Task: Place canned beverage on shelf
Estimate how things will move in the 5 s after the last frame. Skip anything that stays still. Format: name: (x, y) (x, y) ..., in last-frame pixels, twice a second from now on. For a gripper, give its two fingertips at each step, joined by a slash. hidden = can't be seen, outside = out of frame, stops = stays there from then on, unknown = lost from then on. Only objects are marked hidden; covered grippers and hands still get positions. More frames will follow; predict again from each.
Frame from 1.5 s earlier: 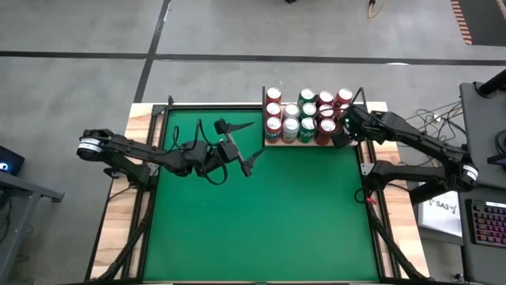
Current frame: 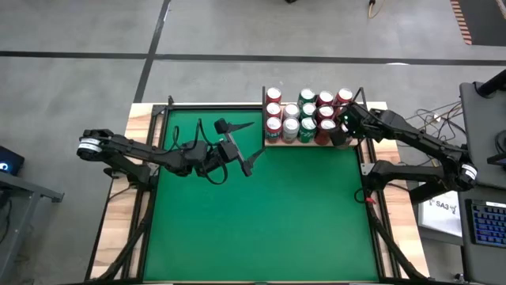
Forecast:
robot's left gripper: (254, 123)/(266, 145) (254, 123)/(266, 145) (254, 123)/(266, 145) (254, 123)/(266, 145) (252, 121)/(264, 142) (252, 121)/(264, 142) (247, 124)/(260, 145) (234, 174)/(230, 199) (207, 160)/(206, 185) (190, 154)/(190, 178) (192, 158)/(191, 180)
robot's right gripper: (338, 132)/(353, 125) (340, 130)/(355, 123) (340, 126)/(355, 120) (343, 131)/(355, 126) (358, 143)/(358, 143) (353, 137)/(353, 137) (353, 138)/(353, 138) (341, 136)/(341, 136) (328, 145)/(328, 145) (325, 149)/(325, 149) (324, 153)/(324, 153)

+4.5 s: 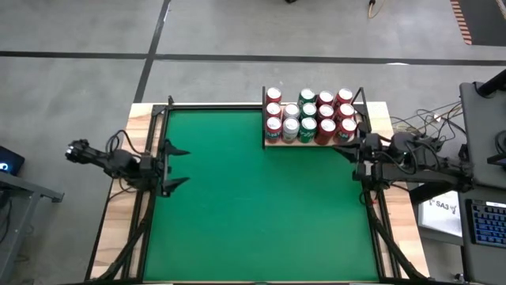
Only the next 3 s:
robot's left gripper: (190, 154)/(190, 178) (192, 158)/(191, 180) (190, 146)/(195, 166) stops

